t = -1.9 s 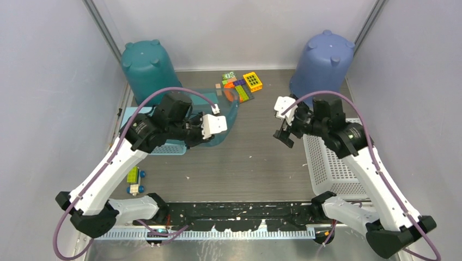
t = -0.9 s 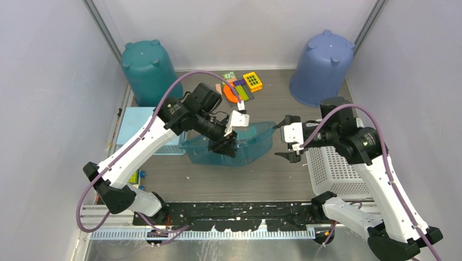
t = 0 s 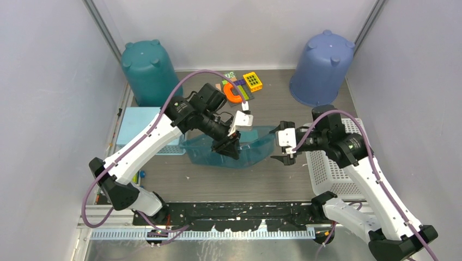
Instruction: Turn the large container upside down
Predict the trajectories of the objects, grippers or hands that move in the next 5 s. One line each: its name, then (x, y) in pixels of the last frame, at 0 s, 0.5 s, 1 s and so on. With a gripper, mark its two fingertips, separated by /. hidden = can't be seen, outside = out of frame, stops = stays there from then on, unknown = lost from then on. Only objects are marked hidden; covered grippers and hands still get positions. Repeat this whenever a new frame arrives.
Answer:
robot's left gripper: (240, 154)/(239, 157) (241, 155)/(240, 159) (244, 158)/(243, 162) (247, 161)/(246, 165) (248, 162)/(247, 166) (249, 157)/(247, 167) (246, 146)/(243, 167) (233, 138)/(233, 158) (225, 140)/(224, 149) (225, 152)/(224, 154) (230, 153)/(229, 155)
robot's right gripper: (271, 155)/(269, 133) (272, 155)/(271, 133) (270, 155)/(269, 134) (266, 156)/(265, 138) (263, 156)/(262, 145) (264, 155)/(262, 145) (265, 153)/(264, 145) (266, 154)/(265, 146) (267, 155)/(266, 147) (268, 156)/(267, 144) (269, 156)/(267, 136)

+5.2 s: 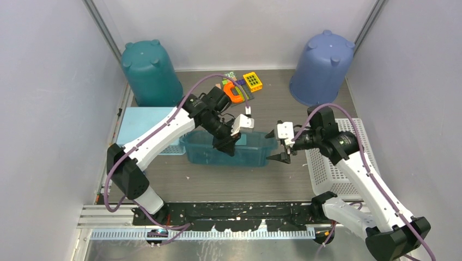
large translucent teal container: (227, 149) (230, 149) (230, 149) (231, 150) (232, 147) (233, 145) stops
robot's left gripper: (235, 152)/(234, 154) (239, 155)/(239, 157) (239, 155)/(239, 157) (237, 142)/(237, 160) (220, 116)/(226, 139) (191, 98)/(204, 115) (187, 102)/(198, 119) (186, 110)/(192, 132) (189, 114)/(191, 133) (194, 123)/(194, 133) (195, 125)/(195, 128)
robot's right gripper: (266, 157)/(265, 137) (262, 157)/(261, 145) (261, 156)/(261, 152) (261, 156)/(261, 152) (262, 154)/(261, 150) (262, 150)/(262, 146) (263, 147)/(264, 143) stops

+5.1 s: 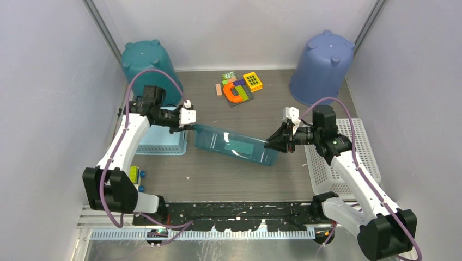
large translucent teal container: (235, 145) (237, 146) (239, 146) (239, 146) (240, 147) (241, 146) (242, 143) (243, 140) (244, 137) (245, 133) (247, 130)
robot's left gripper: (195, 125)/(195, 128) (195, 126)/(195, 129) (197, 128)/(197, 131) (197, 128)/(197, 132) (197, 124)/(198, 135) (194, 111)/(201, 131) (188, 103)/(201, 119) (185, 109)/(199, 126) (187, 113)/(199, 131) stops
robot's right gripper: (264, 145)/(264, 142) (262, 147)/(262, 141) (257, 144)/(257, 138) (256, 140)/(257, 137) (257, 141)/(257, 138) (258, 139)/(258, 137) (259, 133)/(260, 131) (260, 130)/(261, 128) (261, 126)/(262, 124) (263, 121)/(264, 120) (265, 118)/(266, 116)

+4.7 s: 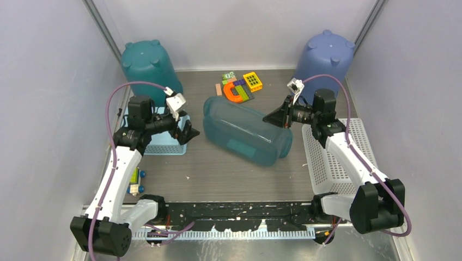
robot's left gripper: (187, 114)/(200, 132) (187, 114)/(200, 130) (186, 113)/(200, 128) (187, 113)/(200, 128) (189, 114)/(202, 129) (193, 111)/(207, 124) (196, 111)/(211, 124) (198, 112)/(213, 126) stops
robot's right gripper: (264, 119)/(265, 117) (265, 117)/(267, 116) (266, 116)/(267, 115) (266, 115)/(268, 114) (267, 114)/(268, 114) (268, 115)/(269, 114) (269, 118)/(271, 118) (270, 119)/(271, 119) (275, 117)/(277, 117) (277, 129)/(278, 129) (276, 131)/(277, 131)

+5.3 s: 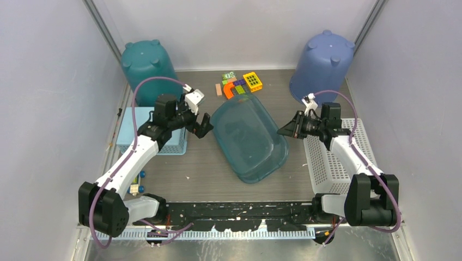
robot's left gripper: (199, 113)/(213, 126) (198, 116)/(212, 130) (197, 122)/(210, 138) (200, 128)/(212, 144) (202, 128)/(214, 143) (201, 125)/(214, 140) (199, 124)/(213, 139) (198, 122)/(213, 136) (198, 123)/(212, 137) (197, 123)/(211, 137) (195, 117)/(210, 132)
robot's right gripper: (278, 132)/(279, 132) (278, 137)/(279, 137) (281, 136)/(282, 136) (282, 136)/(283, 136) (282, 136)/(283, 136) (281, 138)/(282, 138) (280, 138)/(280, 138) (278, 136)/(279, 136) (271, 139)/(273, 140) (269, 141)/(271, 141) (268, 143)/(269, 143)

